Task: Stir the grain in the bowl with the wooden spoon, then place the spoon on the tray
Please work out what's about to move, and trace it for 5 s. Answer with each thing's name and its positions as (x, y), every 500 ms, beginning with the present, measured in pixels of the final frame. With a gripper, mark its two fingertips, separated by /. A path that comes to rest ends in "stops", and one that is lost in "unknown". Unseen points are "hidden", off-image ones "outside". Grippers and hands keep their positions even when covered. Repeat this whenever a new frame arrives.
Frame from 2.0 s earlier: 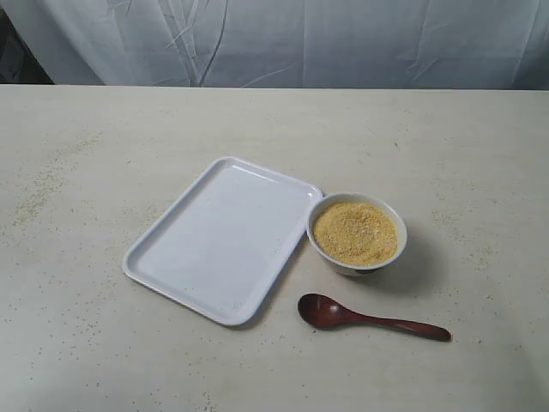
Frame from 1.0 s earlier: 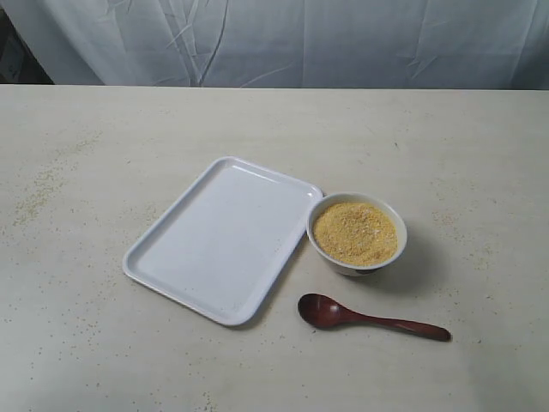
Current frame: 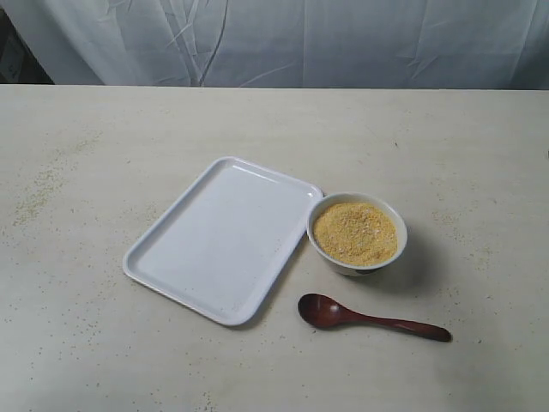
dark red wooden spoon: (371, 319) (371, 319) (371, 319) (371, 314) (382, 291) (399, 232) (399, 232) (399, 232) (399, 232) (399, 232) (400, 226)
robot's right gripper: outside (456, 257)/(456, 255) (420, 331)/(421, 298) (412, 342)/(414, 314) (418, 266)/(418, 249) (433, 249)/(438, 224) (433, 201)/(454, 164) (470, 178)/(470, 178) (452, 229)/(455, 280) (458, 237)/(459, 285) (444, 236)/(444, 249)

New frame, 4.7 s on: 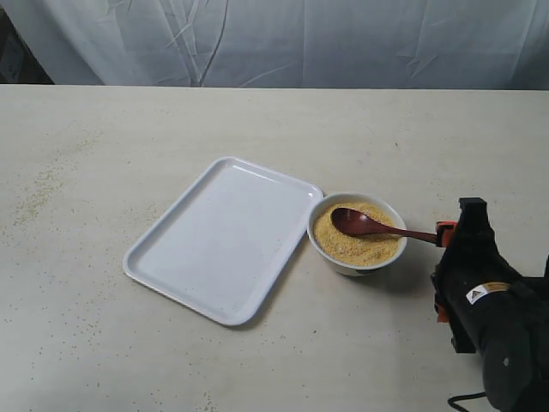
dark red wooden spoon: (399, 232) (400, 223) (393, 200) (370, 153) (367, 171) (363, 175) (346, 183) (341, 187) (352, 182) (354, 156) (347, 158)
robot's right gripper: (446, 226)/(447, 271) (446, 231)/(446, 237) (440, 187)/(443, 192) (379, 110)/(386, 110) (352, 158)/(358, 157) (359, 156)/(366, 155) (318, 138)/(324, 137) (361, 114)/(368, 113) (336, 151)/(342, 149) (346, 126)/(352, 124) (311, 146)/(317, 144)

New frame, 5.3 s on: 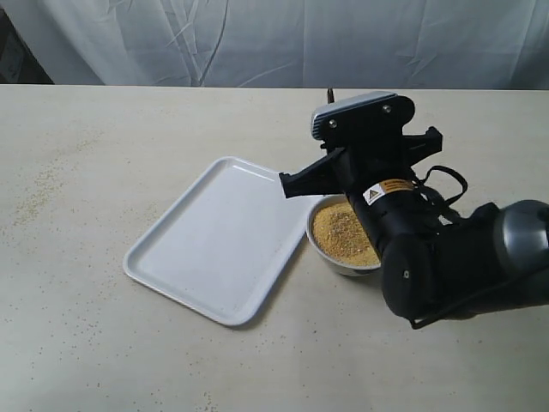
dark red wooden spoon: (343, 159) (282, 183) (220, 207) (199, 230) (202, 246) stops
robot's right gripper: (332, 125)/(339, 122) (316, 54)/(323, 53) (195, 125)/(200, 127) (188, 180)/(209, 189) (241, 149)/(247, 148) (480, 156)/(481, 156) outside outside outside outside outside

